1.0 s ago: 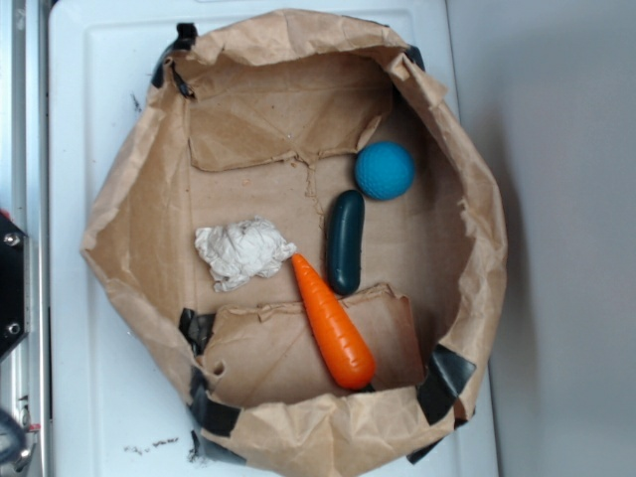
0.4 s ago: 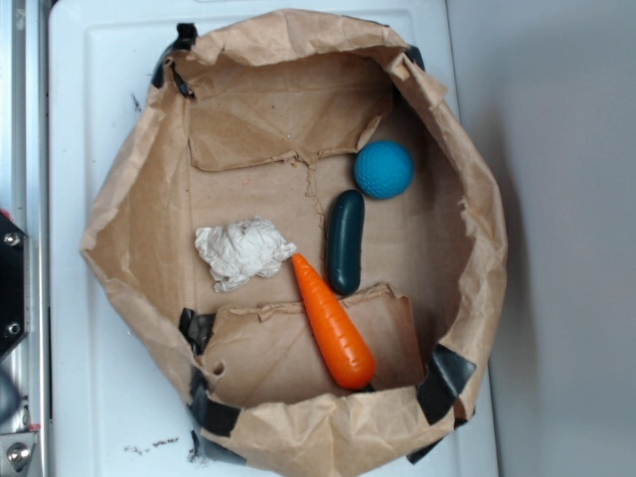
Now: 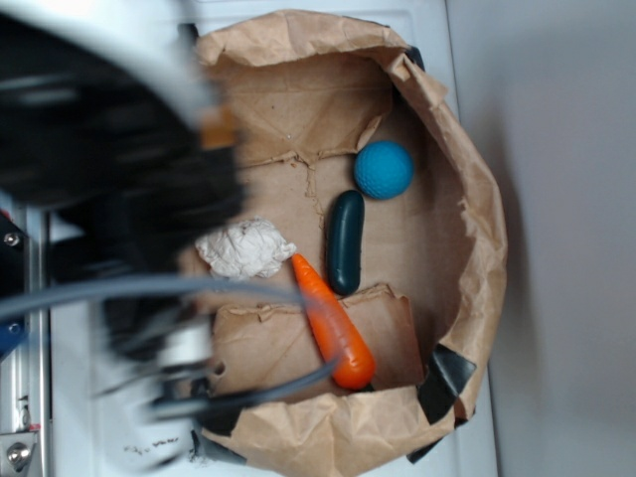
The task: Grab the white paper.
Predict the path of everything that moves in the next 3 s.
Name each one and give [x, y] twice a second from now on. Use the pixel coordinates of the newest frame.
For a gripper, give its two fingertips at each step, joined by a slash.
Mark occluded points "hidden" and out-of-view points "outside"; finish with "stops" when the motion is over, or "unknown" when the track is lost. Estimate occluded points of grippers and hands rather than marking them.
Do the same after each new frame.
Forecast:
black robot gripper: [114, 227]/[225, 191] [238, 188]/[344, 173] [312, 165]/[415, 163] [289, 167]/[389, 170] [203, 187]/[296, 174] [208, 217]/[302, 208] [213, 248]/[307, 242]

